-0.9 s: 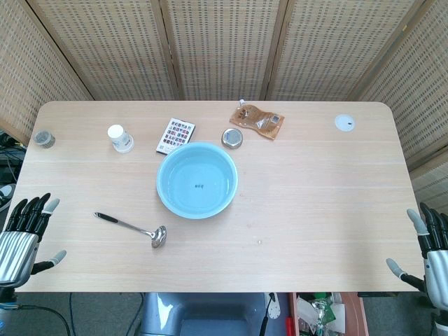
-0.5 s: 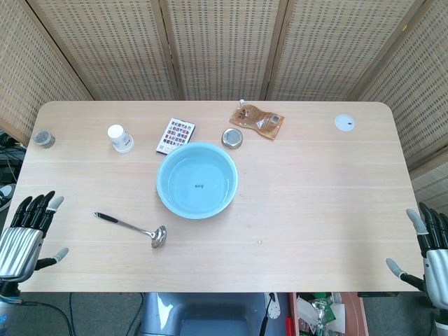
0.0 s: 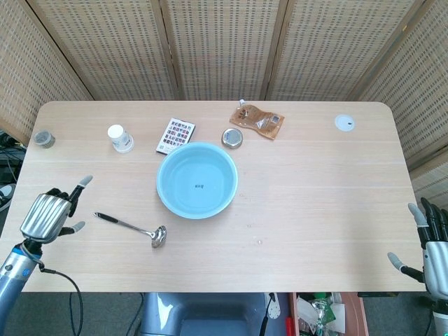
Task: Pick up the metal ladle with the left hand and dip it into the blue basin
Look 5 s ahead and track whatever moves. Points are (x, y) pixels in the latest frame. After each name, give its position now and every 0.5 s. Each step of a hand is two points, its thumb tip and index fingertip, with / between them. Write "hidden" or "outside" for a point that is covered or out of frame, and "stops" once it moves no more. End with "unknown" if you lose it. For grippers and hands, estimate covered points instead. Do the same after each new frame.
metal ladle with black handle: (137, 229) (137, 229) (137, 229) (137, 229) (137, 229) (137, 229) (137, 229) (137, 230) (139, 230) (141, 224) (148, 219)
left robot hand: (84, 223)/(91, 176) (94, 217)/(116, 180) (100, 225)/(119, 197) (106, 221)/(117, 206) (106, 223)/(115, 211) (109, 225)/(116, 213) (110, 223)/(117, 215) (111, 221)/(118, 215) (114, 219)/(120, 212) (116, 215)/(121, 208) (121, 210)/(126, 203)

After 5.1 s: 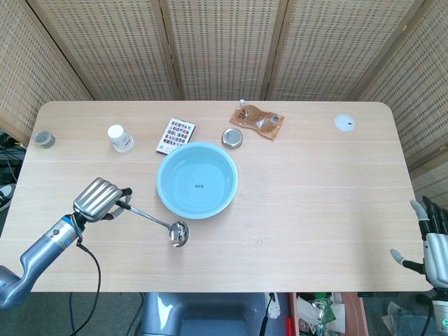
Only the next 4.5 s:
metal ladle with black handle: (150, 218) (167, 197) (178, 180) (184, 176) (186, 178) (188, 180) (189, 180) (191, 176) (196, 171) (192, 171)
left robot hand: (122, 209)/(127, 202) (137, 188)/(141, 180) (149, 173)/(153, 165) (157, 169)/(162, 162) (161, 170)/(165, 163) (167, 171)/(171, 165) (169, 172)/(174, 166) (168, 169)/(173, 163) (167, 165)/(172, 158) (160, 165)/(165, 158)
right robot hand: (391, 251)/(412, 201) (394, 250)/(417, 200) (400, 247)/(425, 199) (402, 246)/(428, 198) (402, 246)/(428, 198) (405, 246)/(431, 197) (406, 246)/(433, 197) (404, 246)/(431, 198) stops

